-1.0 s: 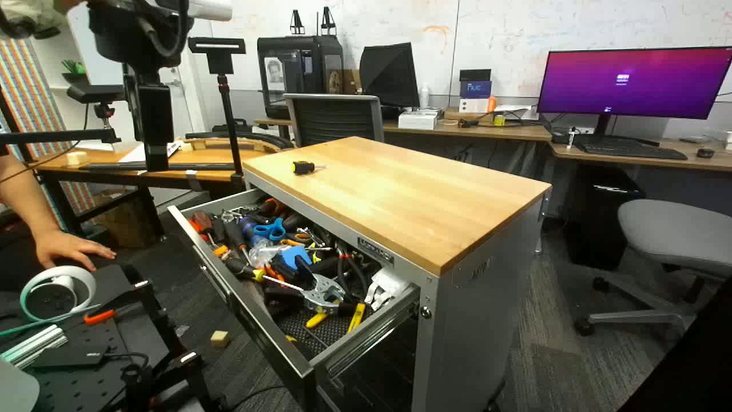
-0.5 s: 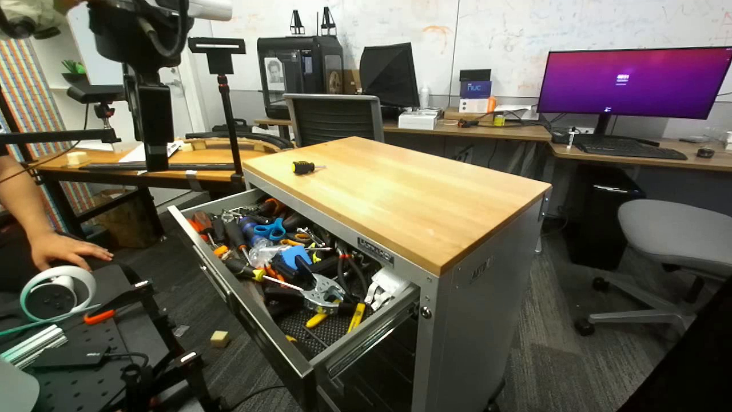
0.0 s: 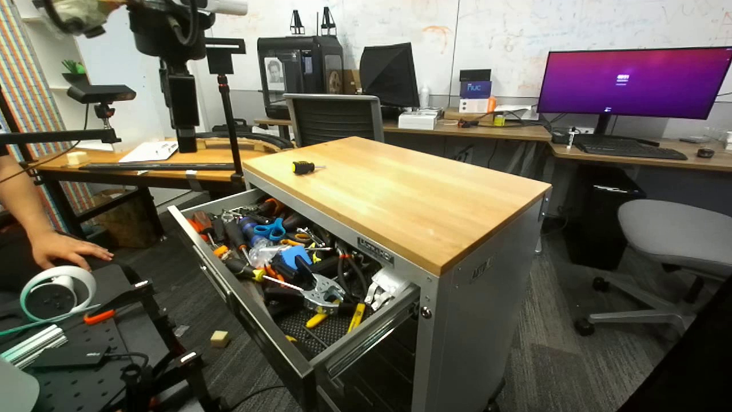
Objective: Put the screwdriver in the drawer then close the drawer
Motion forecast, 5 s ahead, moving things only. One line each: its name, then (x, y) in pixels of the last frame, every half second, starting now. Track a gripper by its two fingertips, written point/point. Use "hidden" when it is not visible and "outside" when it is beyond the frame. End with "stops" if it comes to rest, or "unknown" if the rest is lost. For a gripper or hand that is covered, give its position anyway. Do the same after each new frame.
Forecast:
stubby black and yellow screwdriver: (305, 168) (305, 168) (305, 168) (305, 168) (305, 168) (305, 170) (287, 182) (254, 203) (237, 223) stops
gripper: (190, 153)/(181, 132) (235, 135)/(224, 130) (270, 143)/(257, 142) (289, 159)/(275, 153) (309, 163)/(294, 155) (314, 174)/(306, 169) (298, 181)/(293, 178) (252, 209)/(252, 206) (214, 236)/(220, 227) (178, 275)/(191, 265) (177, 276)/(179, 274)

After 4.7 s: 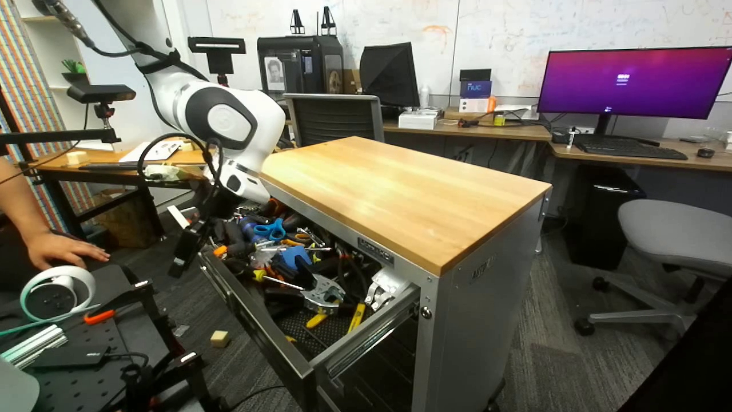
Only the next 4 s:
black metal tool drawer: (286, 272) (286, 272) (301, 264) (320, 254) (336, 243) (345, 236) stops
gripper: (175, 277)/(182, 270) (184, 271)/(184, 271) (211, 258)/(211, 258) (246, 245)/(245, 245) (275, 233)/(274, 233) (289, 222)/(288, 222) (282, 230)/(279, 228) (234, 238)/(225, 235) (217, 153)/(204, 155)

